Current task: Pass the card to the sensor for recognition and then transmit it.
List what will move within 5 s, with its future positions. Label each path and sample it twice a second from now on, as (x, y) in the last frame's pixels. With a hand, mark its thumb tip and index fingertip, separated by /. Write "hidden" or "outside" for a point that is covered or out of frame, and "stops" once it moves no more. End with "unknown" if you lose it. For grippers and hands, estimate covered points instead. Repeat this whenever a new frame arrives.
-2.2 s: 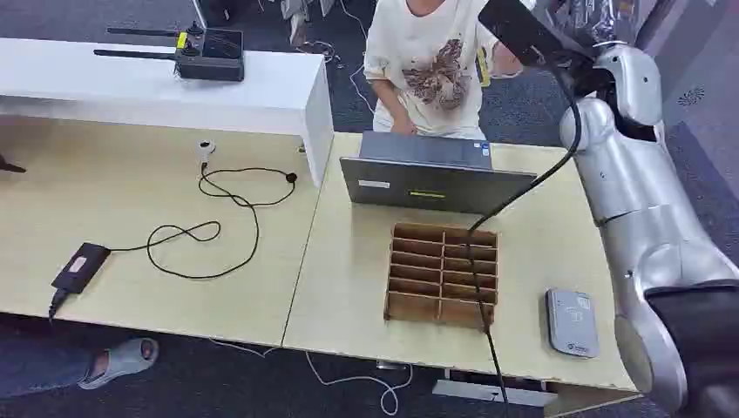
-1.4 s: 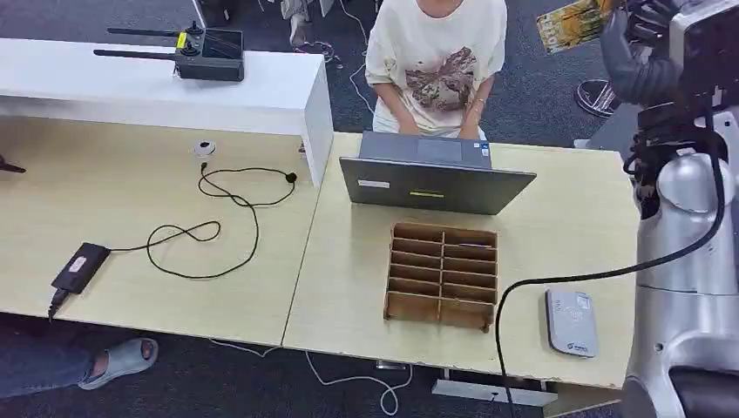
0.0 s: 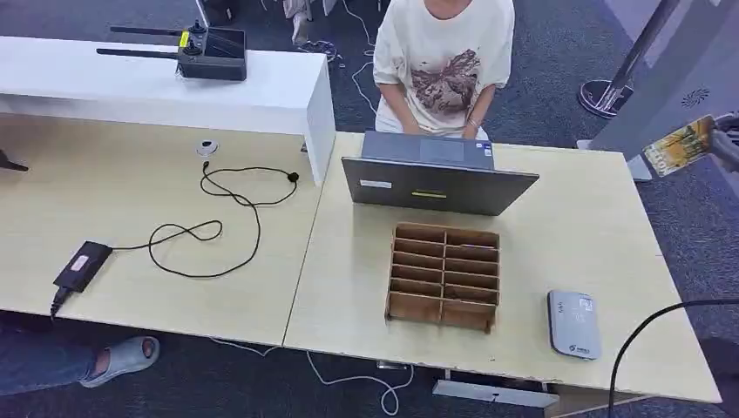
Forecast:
yellow patterned card: (678, 147) (667, 184) (656, 221) (646, 247) (639, 257) (630, 268) (618, 279) (607, 287) (595, 291) (582, 289) (568, 288)
robot hand: (711, 134)/(716, 121) (694, 173)/(697, 160) (677, 211)/(679, 199) (663, 237)/(664, 225) (654, 246)/(655, 233) (644, 258)/(646, 246) (630, 268)/(633, 257) (617, 276)/(619, 266) (604, 280)/(604, 269) (590, 278)/(589, 268) (576, 276)/(575, 266)

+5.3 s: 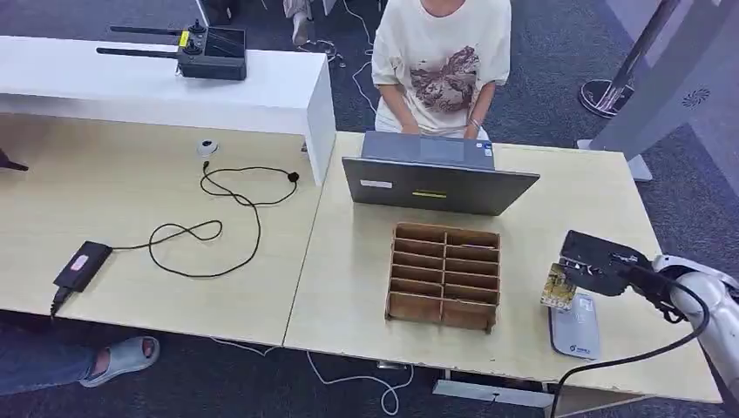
yellow patterned card: (560, 286) (554, 296) (555, 302) (568, 307) (584, 312) (577, 316) (580, 312) (606, 269) (595, 167) (556, 61) (512, 8)
robot hand: (567, 275)/(566, 264) (561, 285)/(560, 275) (563, 290)/(562, 280) (577, 296)/(576, 284) (593, 301)/(592, 289) (584, 305)/(584, 293) (588, 300)/(588, 289) (622, 258)/(620, 244) (618, 157)/(618, 142) (577, 56)/(578, 40) (522, 14)/(530, 3)
human hand on the right: (464, 135)/(465, 144) (464, 135)/(465, 144) (464, 135)/(465, 144) (464, 135)/(465, 144) (464, 135)/(465, 144) (464, 135)/(465, 144) (464, 135)/(465, 144) (463, 135)/(464, 144) (463, 135)/(464, 144) (466, 124)/(464, 133) (478, 76)/(464, 82)

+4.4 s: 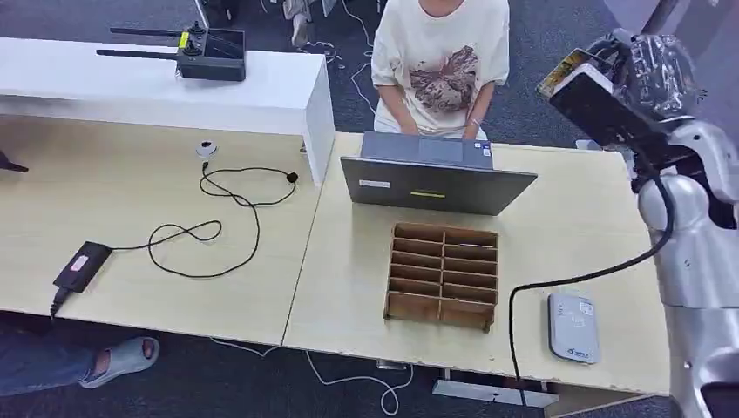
yellow patterned card: (566, 74) (518, 7) (486, 12) hidden (458, 79) hidden hidden hidden hidden hidden hidden
robot hand: (589, 67)/(589, 50) (528, 14)/(536, 2) (498, 15)/(506, 3) (487, 26)/(507, 3) (514, 14)/(551, 0) (551, 104)/(603, 56) (547, 171)/(602, 108) (516, 223)/(565, 156) (485, 275)/(528, 205) (475, 293)/(511, 222) (475, 297)/(507, 224)
human hand on the right: (463, 135)/(464, 144) (479, 81)/(465, 87) (471, 58)/(460, 61) (469, 64)/(460, 70) (464, 76)/(457, 82) (463, 118)/(461, 127) (462, 135)/(462, 144) stops

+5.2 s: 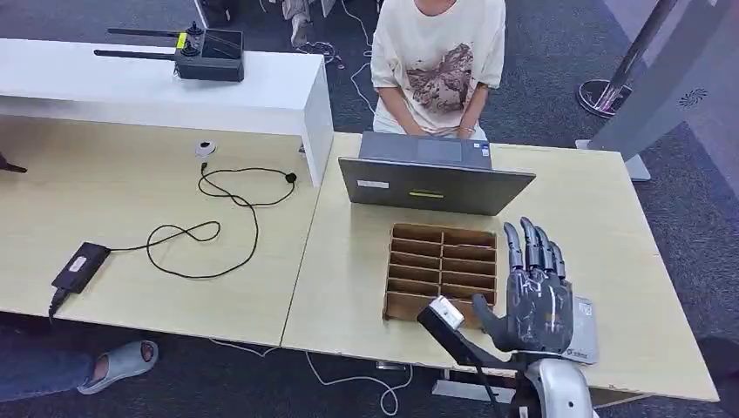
robot hand: (477, 297)/(508, 224) (470, 273)/(494, 199) (464, 267)/(484, 196) (458, 266)/(475, 197) (458, 266)/(474, 200) (464, 268)/(481, 202) (466, 268)/(482, 205) (465, 263)/(477, 215) (467, 259)/(476, 229) stops

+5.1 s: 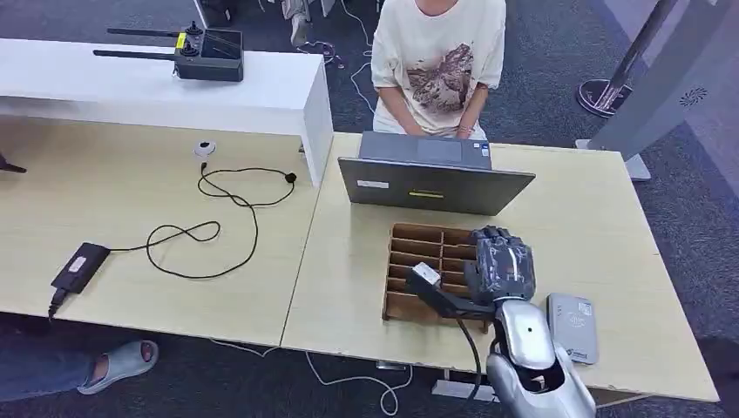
thin yellowish card: (469, 248) (469, 248) (469, 248) (469, 248) (469, 248) hidden hidden hidden (471, 242) (466, 238) (455, 229)
robot hand: (469, 262)/(475, 232) (467, 260)/(471, 230) (464, 259)/(468, 228) (463, 258)/(466, 227) (464, 257)/(467, 229) (466, 252)/(470, 234) (466, 249)/(469, 232) (463, 245)/(467, 230) (456, 239)/(461, 227) (450, 233)/(453, 222) (438, 223)/(442, 214)

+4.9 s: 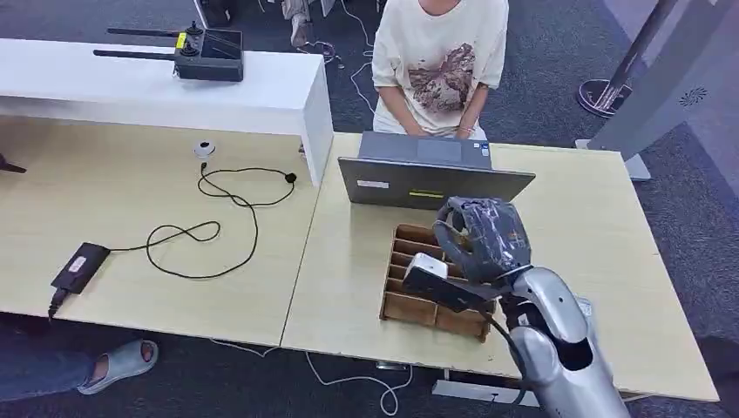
thin yellowish card: (457, 232) (440, 207) (432, 171) (421, 118) (404, 92) (386, 74) (388, 85) (390, 95) hidden hidden hidden
robot hand: (439, 226)/(443, 217) (430, 204)/(434, 195) (422, 167)/(425, 157) (403, 112)/(404, 102) (387, 87)/(388, 76) (373, 69)/(373, 58) (390, 55)/(397, 36) (407, 45)/(423, 16) (430, 49)/(455, 7) (431, 44)/(461, 3) (410, 35)/(438, 0)
human hand on the right: (457, 134)/(456, 143) (457, 134)/(456, 143) (457, 134)/(456, 143) (457, 134)/(456, 143) (438, 105)/(432, 113) (413, 69)/(403, 76) (401, 80)/(391, 87) (396, 89)/(387, 96) (411, 89)/(403, 95) outside outside

